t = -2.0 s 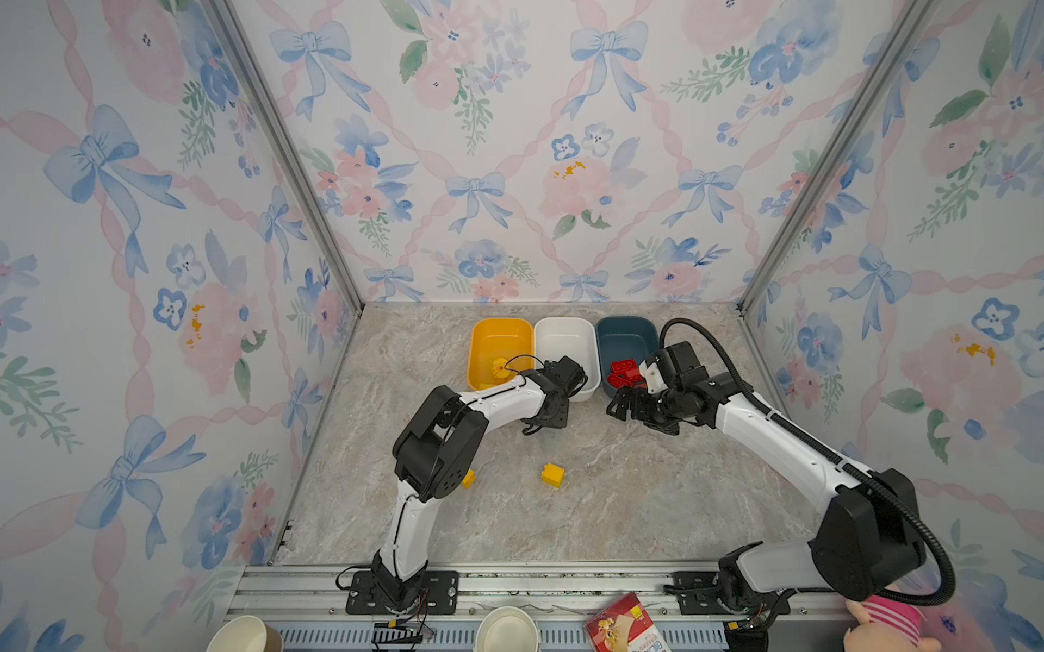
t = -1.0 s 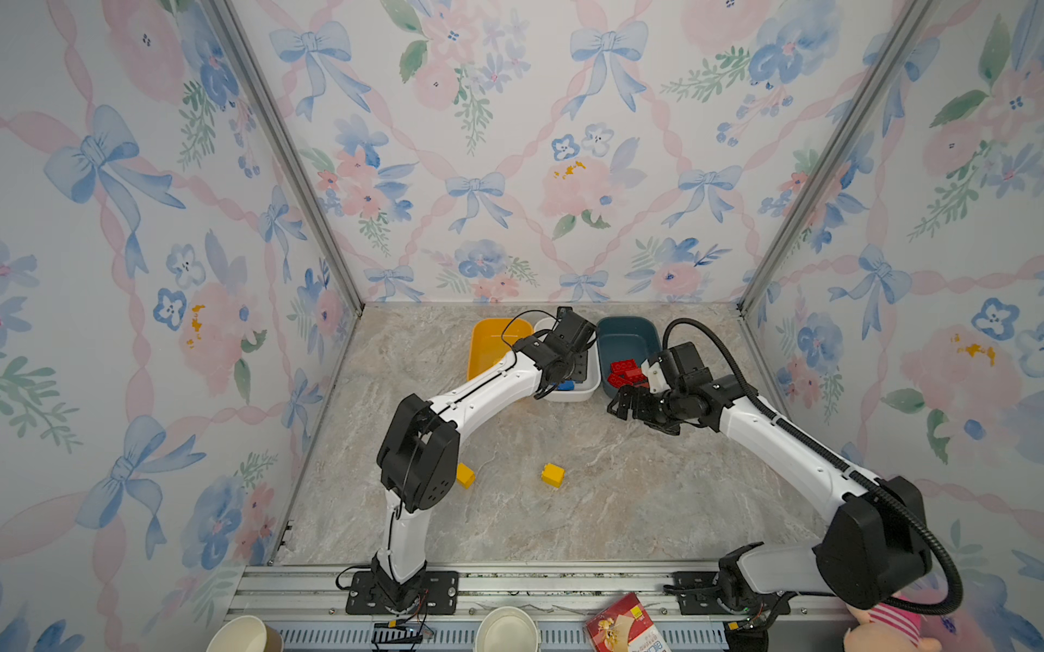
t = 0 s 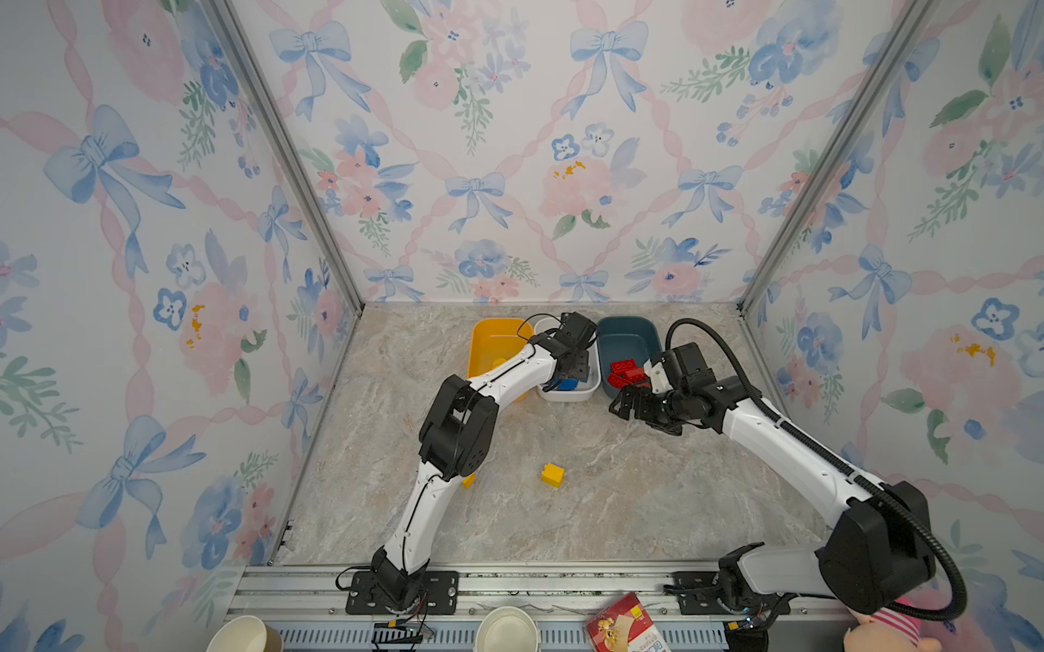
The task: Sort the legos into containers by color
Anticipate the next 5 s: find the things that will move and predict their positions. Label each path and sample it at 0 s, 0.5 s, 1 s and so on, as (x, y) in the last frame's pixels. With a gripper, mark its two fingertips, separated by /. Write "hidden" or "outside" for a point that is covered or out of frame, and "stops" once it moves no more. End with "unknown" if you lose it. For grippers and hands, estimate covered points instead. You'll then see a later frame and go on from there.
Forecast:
yellow lego brick: (463, 474) (463, 474) (463, 474) (463, 474) (463, 474) (463, 474) (463, 474) (463, 474) (465, 471) (472, 427) (485, 380)
robot's left gripper: (558, 365)/(581, 366) (546, 365)/(576, 366) (515, 397)/(548, 397) (483, 428)/(516, 420) (453, 450)/(482, 432) (446, 484)/(473, 463) (451, 486)/(475, 467) (458, 480)/(472, 468) (459, 476)/(470, 467) (466, 426)/(476, 418) (480, 372)/(491, 366)

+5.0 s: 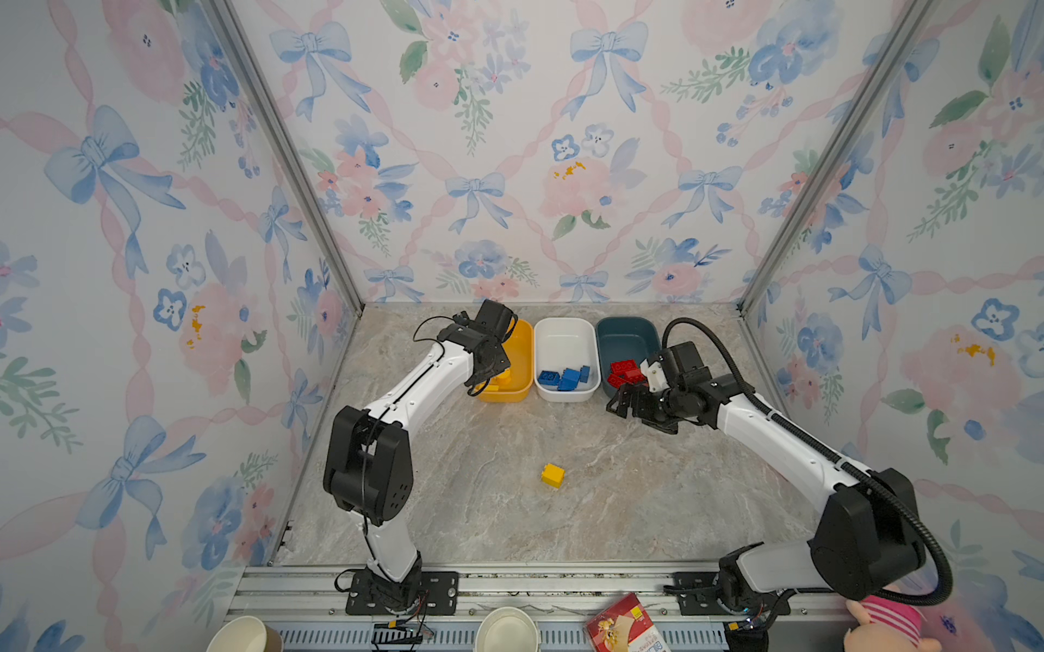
robot's left gripper: (480, 372)/(491, 366) (482, 367)/(492, 365) (477, 372)/(495, 368) (477, 374)/(498, 370) (496, 401)/(523, 398) (515, 437)/(548, 438) (537, 452)/(570, 460) (544, 470)/(575, 481) (540, 472)/(568, 483) (544, 473)/(560, 479) (533, 436)/(549, 440)
robot's right gripper: (608, 407)/(642, 420) (610, 409)/(644, 422) (610, 409)/(644, 422) (610, 409)/(644, 422) (606, 412)/(641, 423) (603, 416)/(638, 427) (610, 426)/(646, 438) stops

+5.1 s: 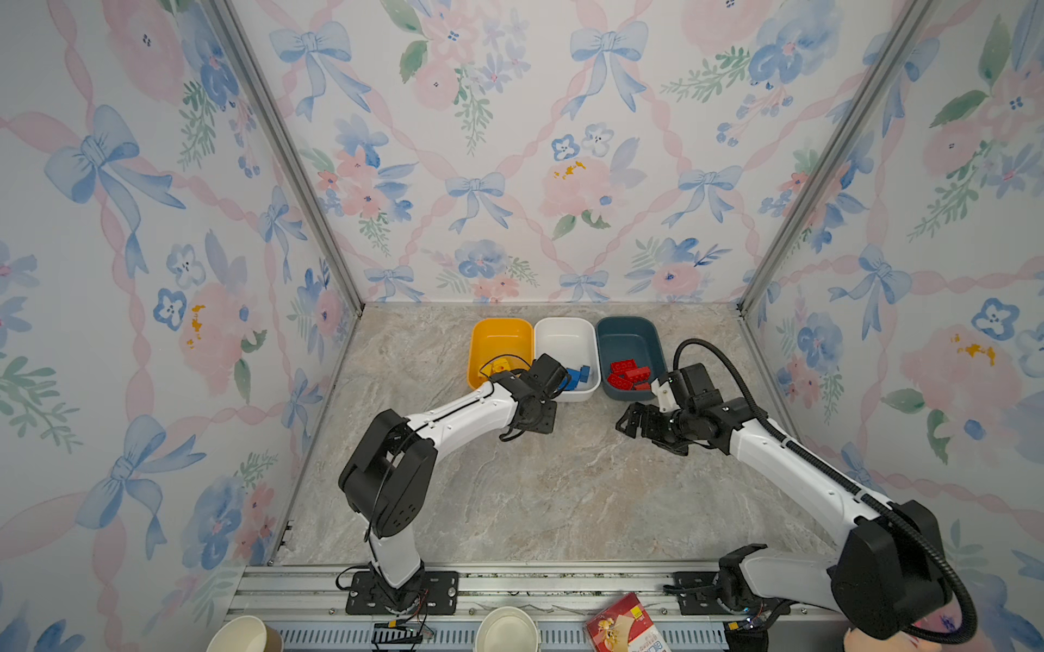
robot's left gripper: (529, 420)/(545, 422) (517, 356)/(533, 356) (510, 352)/(525, 352) (508, 355)/(527, 355) (502, 351)/(527, 351) (475, 355)/(514, 353) (436, 376)/(477, 372) (400, 387)/(442, 379) (389, 395)/(430, 385) stops
robot's right gripper: (618, 426)/(652, 440) (616, 422)/(651, 435) (614, 417)/(649, 431) (614, 417)/(648, 431) (614, 417)/(648, 431) (616, 400)/(651, 410) (643, 376)/(681, 380) (667, 386)/(708, 387) stops

